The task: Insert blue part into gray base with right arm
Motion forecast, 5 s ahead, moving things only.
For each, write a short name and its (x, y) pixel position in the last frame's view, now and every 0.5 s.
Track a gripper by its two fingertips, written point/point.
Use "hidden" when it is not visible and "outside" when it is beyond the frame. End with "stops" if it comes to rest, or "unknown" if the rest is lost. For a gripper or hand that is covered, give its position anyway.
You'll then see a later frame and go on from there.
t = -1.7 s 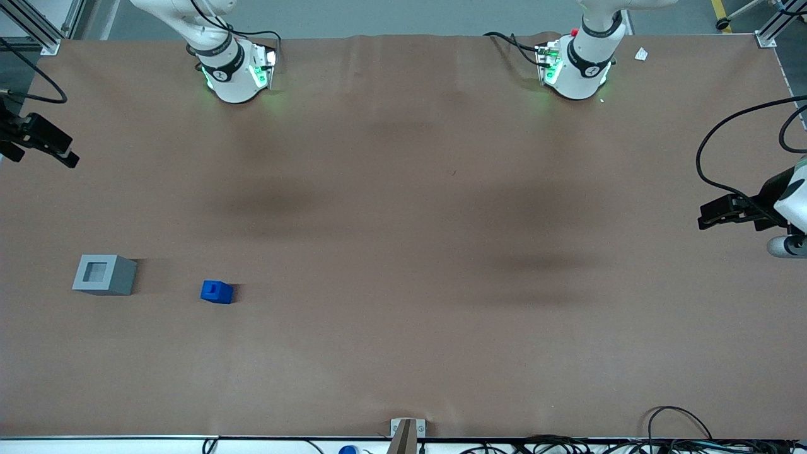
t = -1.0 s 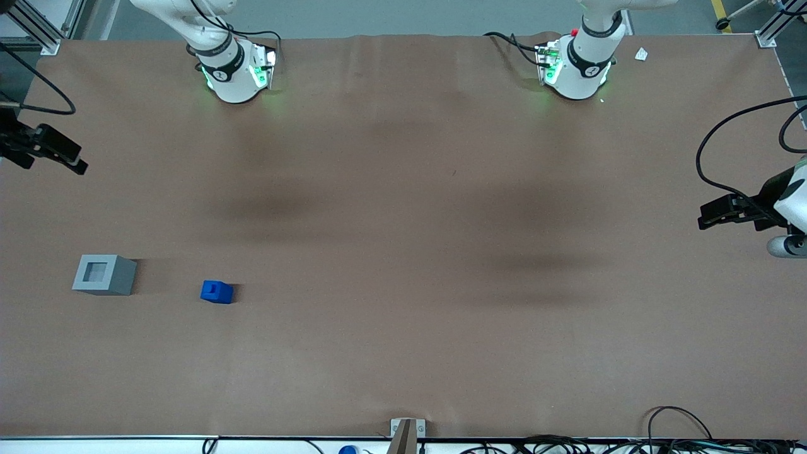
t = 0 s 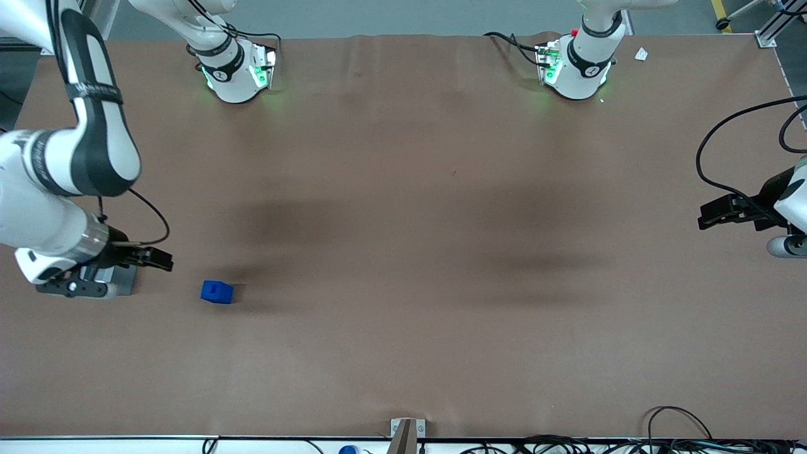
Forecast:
blue block: (217, 293) (217, 293) (217, 293) (217, 293) (218, 293) (209, 296) (170, 296) (128, 289) (94, 282) (89, 278) (85, 275)
gripper: (131, 265)/(169, 267) (167, 288)/(203, 290) (188, 293)/(221, 297) (196, 293)/(228, 296) (206, 295)/(223, 296) (200, 298)/(218, 300) (155, 298)/(173, 302) (111, 290)/(130, 292) (78, 283)/(98, 284) (60, 278)/(80, 278) (60, 274)/(79, 275)

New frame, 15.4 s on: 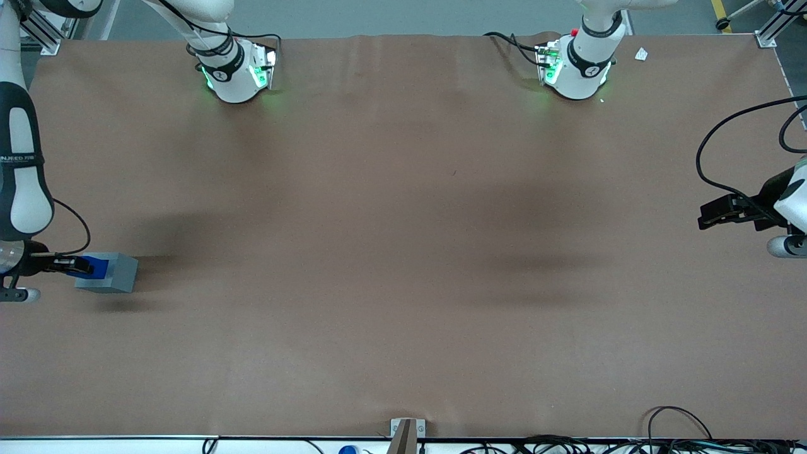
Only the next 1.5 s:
gripper: (73, 271)/(92, 271) (28, 277)/(70, 275) (53, 258)/(99, 256) (45, 222)/(94, 221)

